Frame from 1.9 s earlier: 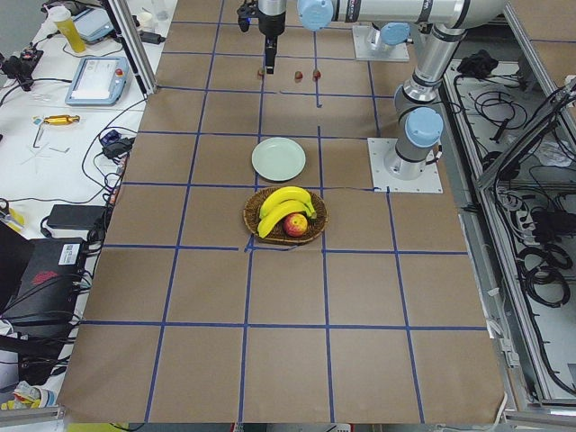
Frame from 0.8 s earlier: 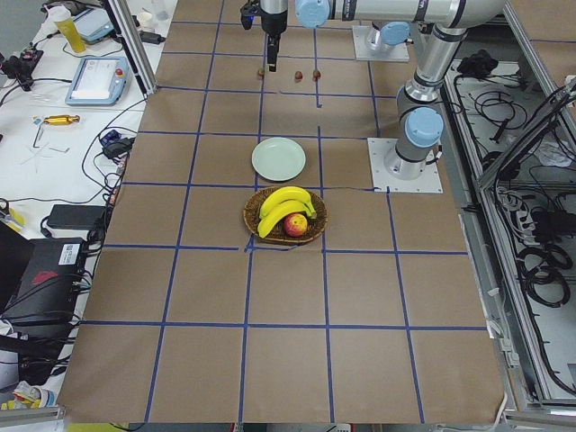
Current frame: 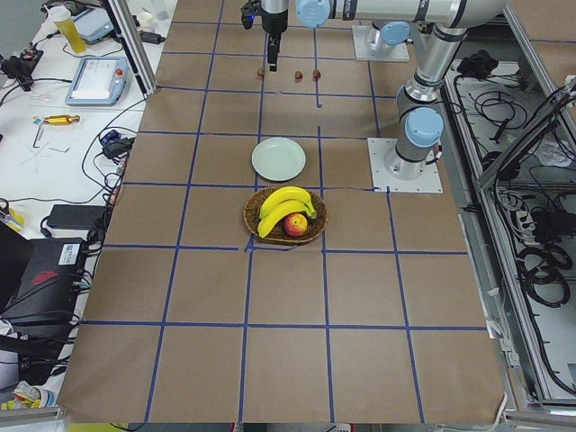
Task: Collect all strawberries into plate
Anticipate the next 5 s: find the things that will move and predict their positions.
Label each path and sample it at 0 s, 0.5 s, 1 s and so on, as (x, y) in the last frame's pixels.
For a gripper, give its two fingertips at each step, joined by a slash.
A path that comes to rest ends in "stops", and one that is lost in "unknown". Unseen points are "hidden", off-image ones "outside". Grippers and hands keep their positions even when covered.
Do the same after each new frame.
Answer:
red strawberry: (261, 73) (261, 73) (261, 73) (261, 73) (261, 73) (262, 80) (271, 93) (282, 107) (283, 115) (285, 123) (284, 124)
robot's right gripper: outside (266, 5)/outside (262, 43)/(264, 31) (261, 69)/(264, 58) (262, 76)/(265, 68) (260, 77)/(261, 73) (272, 98)/(274, 94) (282, 108)/(284, 104) (275, 100)/(280, 88) (281, 74)/(284, 61) (299, 80)/(301, 68)

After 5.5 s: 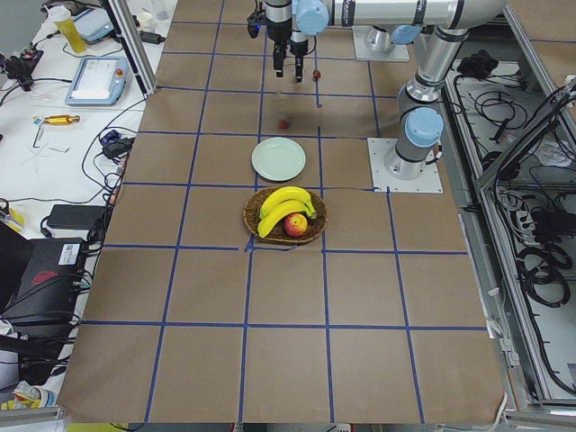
red strawberry: (298, 76) (293, 87) (287, 98) (282, 107) (275, 109) (270, 111) stops
red strawberry: (317, 75) (317, 75) (317, 75) (317, 75) (317, 75) (317, 75) (314, 75) (303, 77) (297, 85) (291, 94) (290, 95)
robot's right gripper: (301, 82)/(302, 73) (294, 81)/(294, 77) (288, 100)/(289, 96) (288, 105)/(291, 95) (296, 84)/(299, 70) (314, 79)/(315, 65) (318, 80)/(318, 71) (304, 79)/(304, 75) (291, 92)/(292, 87) (289, 92)/(293, 82) (287, 71)/(291, 58)

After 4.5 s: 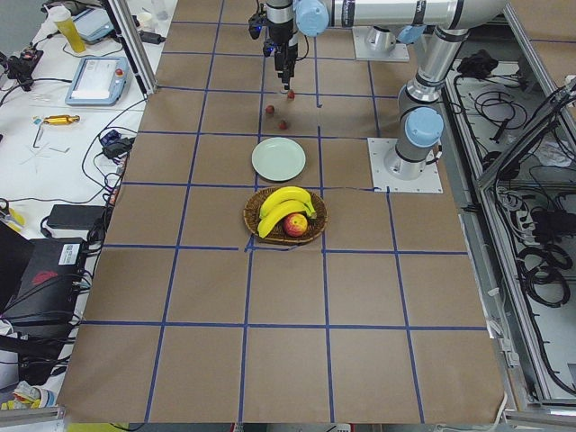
red strawberry: (283, 124) (283, 124) (283, 124) (283, 124) (283, 124) (283, 124) (282, 124) (280, 126) (278, 127) (276, 129) (272, 138)
robot's left gripper: (282, 78)/(285, 61) (282, 78)/(285, 61) (282, 78)/(285, 61) (278, 83)/(280, 66) (284, 112)/(285, 96) (287, 125)/(288, 109) (280, 128)/(282, 116) (280, 131)/(281, 121) (277, 128)/(278, 123) (275, 138)/(277, 132) (276, 147)/(282, 135)
robot's right gripper: (289, 91)/(293, 81) (286, 67)/(290, 55) (279, 21)/(282, 9) outside outside stops

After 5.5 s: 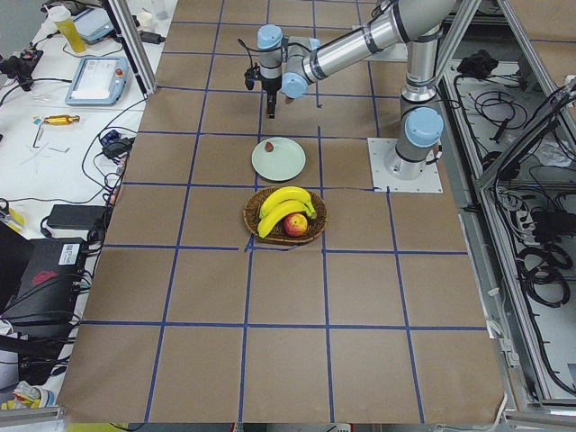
robot's left gripper: (273, 121)/(275, 105) (271, 113)/(271, 100) (272, 114)/(272, 105) (266, 112)/(266, 107) (266, 136)/(267, 131) (279, 154)/(281, 149) (274, 125)/(275, 109) (280, 98)/(279, 84) (288, 98)/(288, 89) (290, 101)/(289, 92) (290, 99)/(289, 94)

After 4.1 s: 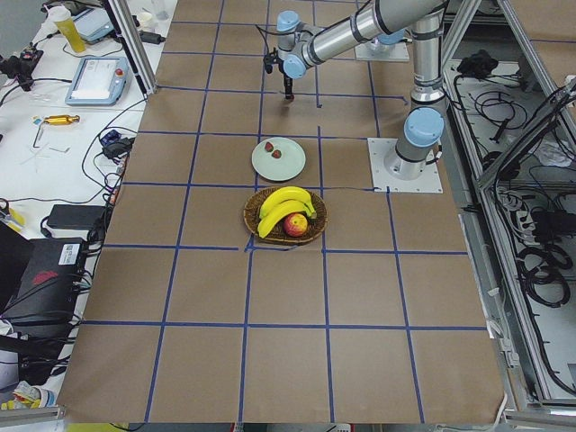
red strawberry: (290, 95) (286, 98) (282, 101) (278, 104) (287, 132) (295, 159) (294, 157) stops
robot's left gripper: (289, 99)/(288, 90) (290, 101)/(290, 93) (288, 98)/(288, 93) (275, 117)/(276, 112) (282, 150)/(284, 144) (282, 159)/(286, 150) (267, 138)/(273, 120) (261, 84)/(265, 67) (264, 64)/(268, 47) stops

